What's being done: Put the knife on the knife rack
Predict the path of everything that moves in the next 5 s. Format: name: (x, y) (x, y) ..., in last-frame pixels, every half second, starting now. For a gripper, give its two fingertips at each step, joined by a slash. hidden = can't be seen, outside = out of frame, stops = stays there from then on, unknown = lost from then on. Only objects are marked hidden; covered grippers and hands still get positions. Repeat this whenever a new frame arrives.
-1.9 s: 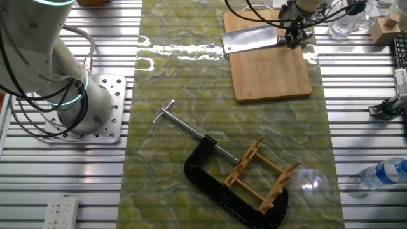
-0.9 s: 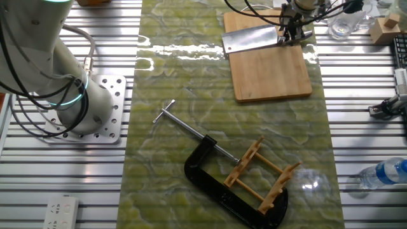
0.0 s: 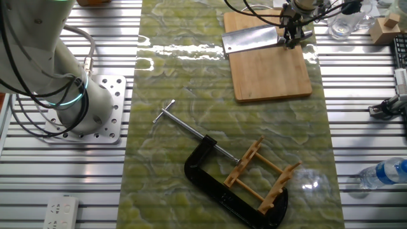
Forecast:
gripper: (280, 31)/(283, 46) (281, 31)/(285, 47) (281, 34)/(285, 44) (280, 35)/(284, 45) (281, 37)/(284, 43) (281, 37)/(284, 42) (280, 36)/(284, 42) (281, 35)/(285, 41) (282, 34)/(286, 39) (282, 32)/(286, 37) (282, 30)/(286, 35)

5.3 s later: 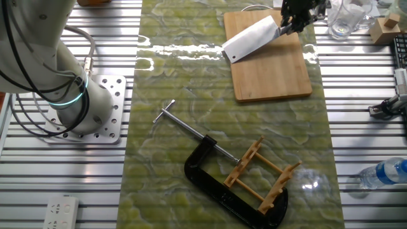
steel cleaver knife: (261, 35) (261, 35) (261, 35) (262, 37) (262, 39) (264, 42) stops

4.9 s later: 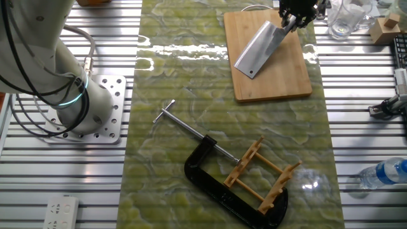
steel cleaver knife: (266, 43) (266, 42) (266, 42) (265, 41) (266, 43) (265, 50) (265, 54) (266, 57) (267, 57) (268, 57) (268, 53)
gripper: (283, 28)/(289, 31) (283, 27)/(290, 31) (284, 27)/(290, 31) (283, 27)/(289, 31) (284, 28)/(290, 32) (281, 33)/(288, 37) (280, 35)/(287, 38) (280, 36)/(287, 38) (280, 35)/(288, 37) (281, 34)/(289, 37) (281, 30)/(289, 32)

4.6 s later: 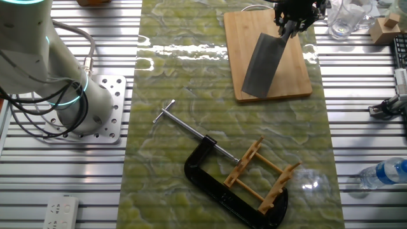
steel cleaver knife: (268, 57) (268, 52) (268, 49) (268, 46) (268, 42) (268, 36) (268, 33) (268, 32) (269, 38) (267, 36) (265, 35)
gripper: (281, 35)/(288, 37) (281, 30)/(289, 32) (281, 27)/(289, 29) (281, 25)/(289, 27) (280, 18)/(289, 20) (280, 15)/(288, 18) (279, 12)/(287, 15) (278, 10)/(286, 12) (281, 11)/(283, 11) (284, 11)/(284, 11) (281, 13)/(281, 13)

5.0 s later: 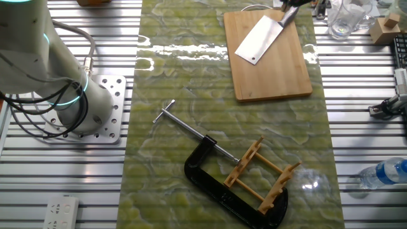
gripper: (281, 13)/(281, 13) (276, 16)/(276, 16) (274, 22)/(274, 22) (274, 25)/(277, 29) (278, 26)/(281, 31) (275, 26)/(281, 35) (274, 25)/(280, 34) (273, 24)/(279, 34) stops

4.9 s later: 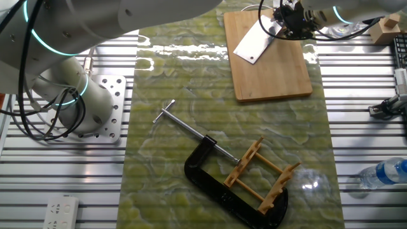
gripper: (271, 22)/(277, 32) (271, 22)/(276, 32) (270, 22)/(276, 32) (271, 25)/(274, 30) (271, 26)/(273, 29) (272, 27)/(272, 27) (272, 21)/(273, 24) (270, 14)/(270, 14) (265, 11)/(265, 11) stops

